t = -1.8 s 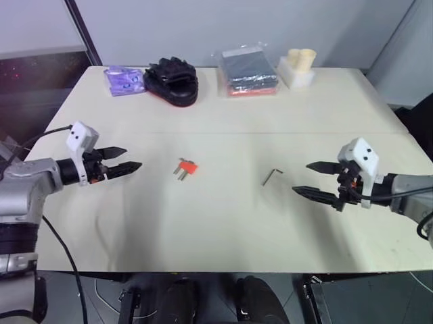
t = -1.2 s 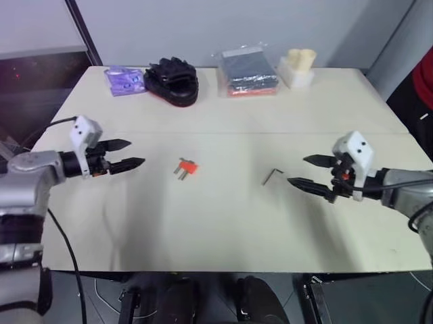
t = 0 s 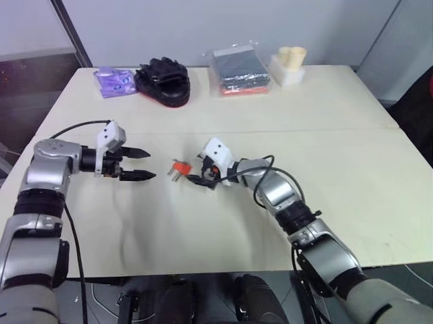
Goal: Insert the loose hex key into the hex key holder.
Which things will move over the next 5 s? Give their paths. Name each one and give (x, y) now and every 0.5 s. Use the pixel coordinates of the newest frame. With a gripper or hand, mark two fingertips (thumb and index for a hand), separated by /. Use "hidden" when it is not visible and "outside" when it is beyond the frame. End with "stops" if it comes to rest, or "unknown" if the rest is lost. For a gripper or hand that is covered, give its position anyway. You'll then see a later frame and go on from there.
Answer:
orange hex key holder: (181, 169) (179, 169) (176, 170) (192, 137) (205, 116) (206, 121) (208, 122) (202, 118) (198, 122) (204, 129) (208, 135)
left gripper: (151, 155)/(156, 176) (150, 155)/(157, 176) (149, 156)/(157, 176) (162, 134)/(171, 151) (186, 113)/(196, 127) (201, 109)/(211, 121) (205, 114)/(214, 121) (202, 113)/(208, 117) (197, 117)/(202, 122) (203, 124)/(209, 129) (207, 131)/(213, 135)
right gripper: (198, 156)/(185, 176) (189, 162)/(177, 180) (183, 165)/(176, 175) (199, 130)/(196, 142) (212, 108)/(212, 122) (212, 112)/(213, 127) (214, 113)/(215, 127) (219, 113)/(218, 136) (268, 138)/(248, 157) (263, 159)/(248, 167) (259, 172)/(248, 172)

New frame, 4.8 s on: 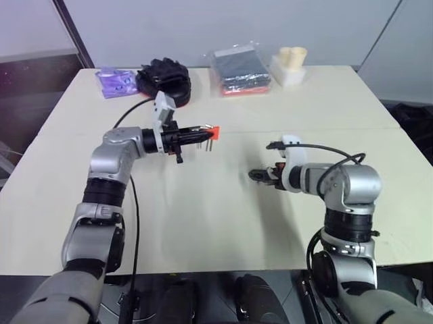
orange hex key holder: (209, 134) (207, 136) (205, 137) (208, 124) (216, 109) (218, 105) (217, 101) stops
metal L-shaped hex key: (265, 174) (264, 175) (262, 172) (255, 105) (238, 62) (230, 62) (231, 68) (230, 70) (229, 72) (228, 75) (226, 86)
left gripper: (208, 130)/(213, 134) (205, 132)/(212, 136) (203, 133)/(210, 137) (206, 119)/(212, 123) (214, 104)/(220, 108) (217, 100)/(223, 104) (215, 97)/(222, 101) stops
right gripper: (259, 173)/(248, 174) (259, 171)/(251, 171) (260, 166)/(255, 165) (254, 99)/(250, 100) (240, 53)/(236, 55) (232, 52)/(228, 54) (233, 58)/(229, 60) (232, 60)/(228, 62) (231, 61)/(227, 63) (230, 65)/(226, 67) (234, 70)/(223, 73)

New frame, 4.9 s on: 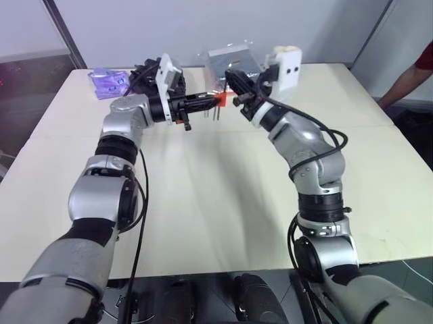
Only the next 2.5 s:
orange hex key holder: (216, 101) (215, 100) (208, 123) (198, 152) (194, 157) (189, 153)
metal L-shaped hex key: (227, 80) (223, 102) (215, 125) (206, 154) (200, 156) (196, 151)
thin black coiled cable: hidden (388, 108) (400, 107) (409, 108) (396, 102) (384, 91)
left gripper: (214, 97)/(221, 101) (214, 95)/(220, 99) (207, 119)/(213, 122) (199, 148)/(204, 150) (194, 154)/(198, 156) (189, 151)/(193, 152)
right gripper: (229, 70)/(225, 72) (246, 70)/(216, 78) (249, 83)/(222, 94) (250, 98)/(225, 115) (250, 103)/(226, 121) (251, 104)/(226, 122)
person's hand: (373, 107)/(375, 113) (385, 95)/(388, 100) (398, 92)/(402, 96) (409, 91)/(413, 95) (395, 86)/(398, 91) (380, 73)/(381, 79)

